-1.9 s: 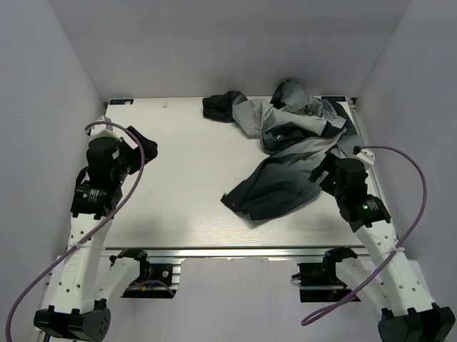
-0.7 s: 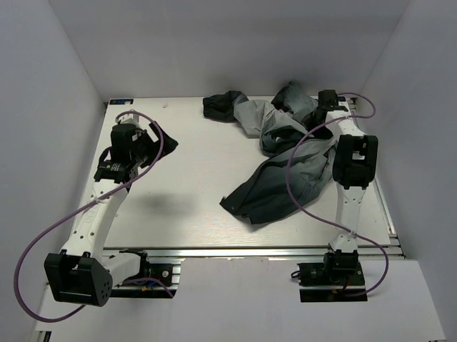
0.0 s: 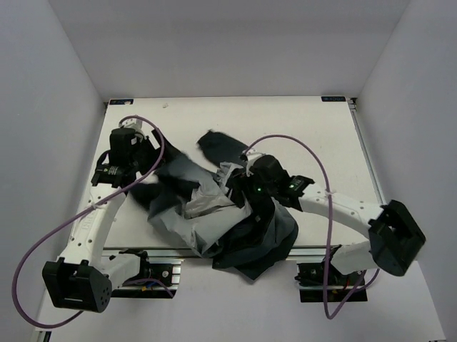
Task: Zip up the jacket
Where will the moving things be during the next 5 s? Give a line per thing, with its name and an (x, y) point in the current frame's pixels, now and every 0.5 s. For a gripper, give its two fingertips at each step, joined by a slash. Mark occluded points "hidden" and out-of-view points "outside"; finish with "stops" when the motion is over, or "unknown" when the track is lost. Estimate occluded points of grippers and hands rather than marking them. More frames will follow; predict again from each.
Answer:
gray and black jacket: (216, 207) (211, 212) (211, 211) (213, 191) (238, 158) (255, 144) (248, 169) (244, 174) (240, 165) (237, 158) (233, 166)
robot's left gripper: (160, 162)/(179, 152) (187, 178)/(207, 173) (199, 190)/(199, 190) (199, 136)/(199, 136) (152, 82)/(152, 82) (155, 47)/(155, 47) (196, 97)/(216, 93) (198, 136)/(219, 132) (203, 201)/(222, 198) (192, 165)/(211, 160) (191, 171)/(211, 169)
robot's right gripper: (231, 198)/(248, 189) (258, 173)/(279, 171) (246, 165)/(265, 163) (268, 129)/(268, 129) (364, 81)/(364, 81) (371, 47)/(371, 47) (283, 97)/(295, 99) (280, 163)/(301, 167) (284, 218)/(285, 218) (272, 183)/(272, 183) (254, 199)/(254, 199)

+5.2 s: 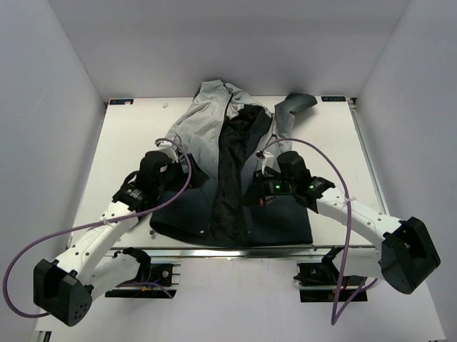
robot's left gripper: (187, 179)/(207, 176) (203, 199)/(220, 198) (207, 204)/(224, 204) (201, 206)/(219, 206) (215, 208)/(229, 209) (222, 215)/(235, 217) (228, 221)/(239, 225) (236, 221)/(244, 224) (243, 225)/(249, 227) (251, 223)/(251, 223) (253, 222)/(253, 222)
robot's right gripper: (241, 201)/(241, 201) (245, 217)/(248, 217) (238, 234)/(250, 229) (239, 234)/(239, 234) (242, 227)/(243, 227) (245, 243)/(245, 243) (242, 232)/(242, 232) (243, 229)/(243, 229) (246, 233)/(246, 233) (249, 233)/(249, 233) (245, 233)/(255, 232)

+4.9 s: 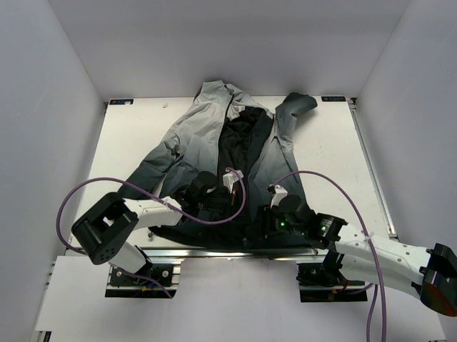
gray and black jacket: (224, 172) (224, 173) (224, 173) (223, 174) (224, 171) (225, 165) (227, 160) stops
robot's left gripper: (252, 221)/(252, 221) (253, 222)/(253, 222) (253, 220)/(253, 220) (253, 220)/(253, 220) (210, 211)/(229, 211) (193, 217)/(215, 214) (206, 220)/(227, 218) (212, 223)/(229, 225) (213, 223)/(224, 224) (217, 223)/(222, 224) (214, 222)/(216, 222)
robot's right gripper: (245, 233)/(254, 231) (247, 235)/(250, 235) (246, 237)/(250, 236) (248, 236)/(248, 236) (254, 240)/(254, 240) (264, 197)/(264, 197) (271, 200)/(271, 200) (274, 202)/(274, 202) (276, 204)/(276, 204) (278, 206)/(278, 206) (280, 207)/(280, 207)

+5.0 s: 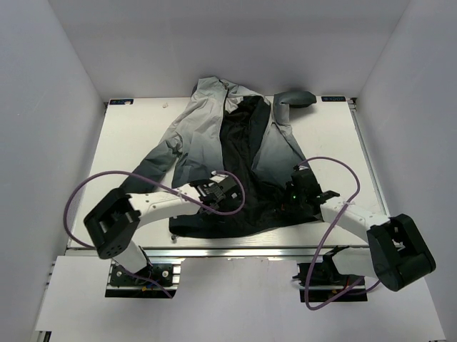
robot's left gripper: (212, 220)/(214, 221) (214, 218)/(216, 219) (242, 208)/(244, 208) (250, 202)/(251, 202) (240, 205)/(241, 205) (238, 209)/(240, 209) (239, 210)/(241, 210) (240, 210)/(241, 210) (242, 204)/(244, 205) (245, 191)/(247, 191) (254, 194)/(255, 194)
robot's right gripper: (280, 206)/(280, 206) (280, 206)/(280, 206) (262, 205)/(262, 205) (258, 200)/(258, 200) (265, 217)/(265, 217) (266, 224)/(270, 224) (270, 227)/(271, 228) (271, 229)/(271, 229) (261, 211)/(261, 211) (252, 197)/(252, 197) (253, 195)/(253, 195)

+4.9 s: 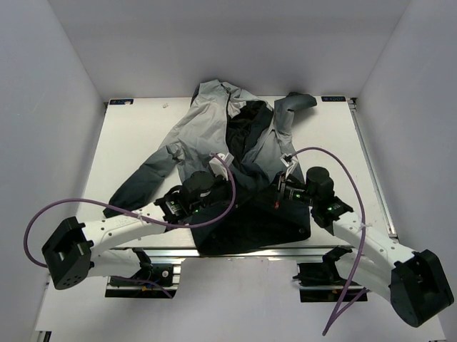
robot's left gripper: (252, 192)/(254, 193) (248, 193)/(250, 193) (240, 184)/(242, 184) (242, 186)/(244, 187) (245, 185)/(247, 186) (248, 183)/(249, 184) (249, 184)/(250, 184) stops
robot's right gripper: (252, 196)/(252, 196) (259, 185)/(259, 185) (258, 191)/(258, 191) (254, 195)/(254, 195) (254, 195)/(254, 195) (255, 195)/(255, 195) (255, 193)/(255, 193) (255, 193)/(255, 193) (258, 191)/(258, 191) stops

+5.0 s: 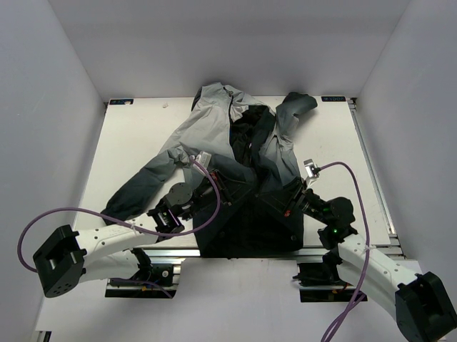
robot's left gripper: (252, 185)/(253, 185) (254, 185)/(255, 186) (253, 186)/(254, 186) (254, 185)/(255, 185) (255, 187)/(256, 187) (256, 187)/(257, 188) (257, 199)/(258, 200) (248, 215)/(259, 224) (246, 194)/(260, 203) (255, 189)/(264, 193) (259, 191)/(261, 192)
robot's right gripper: (259, 194)/(259, 194) (259, 194)/(259, 194) (260, 193)/(260, 193) (261, 190)/(261, 190) (261, 188)/(261, 188) (263, 185)/(263, 185) (267, 179)/(267, 179) (268, 182)/(268, 182) (266, 188)/(266, 188) stops

